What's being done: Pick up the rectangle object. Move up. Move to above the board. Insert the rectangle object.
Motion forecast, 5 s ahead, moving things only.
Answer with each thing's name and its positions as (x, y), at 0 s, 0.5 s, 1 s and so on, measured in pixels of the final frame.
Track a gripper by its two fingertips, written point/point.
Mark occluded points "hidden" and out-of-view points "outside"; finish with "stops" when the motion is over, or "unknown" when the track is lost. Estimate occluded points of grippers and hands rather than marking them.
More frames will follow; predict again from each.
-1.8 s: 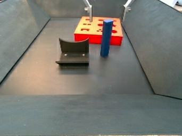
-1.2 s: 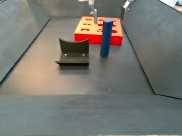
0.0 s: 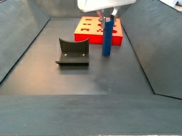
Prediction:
blue rectangular peg: (108, 38) (108, 37) (109, 32) (107, 20) (102, 11) (101, 6) (101, 1) hidden (101, 0) (96, 3) (93, 5)
gripper: (103, 28)/(112, 26) (105, 28)/(113, 26) (105, 21)/(113, 19) (102, 6)/(111, 4) outside outside outside outside outside outside outside

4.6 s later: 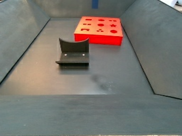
blue rectangular peg: (95, 4) (92, 5) (90, 6) (87, 8) (88, 8) (89, 9) (89, 9) stops

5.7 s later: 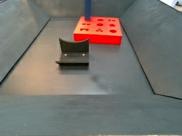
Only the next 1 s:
blue rectangular peg: (88, 10) (87, 11) (84, 12)
gripper: outside (84, 3)/(90, 4) (81, 5)/(88, 6)

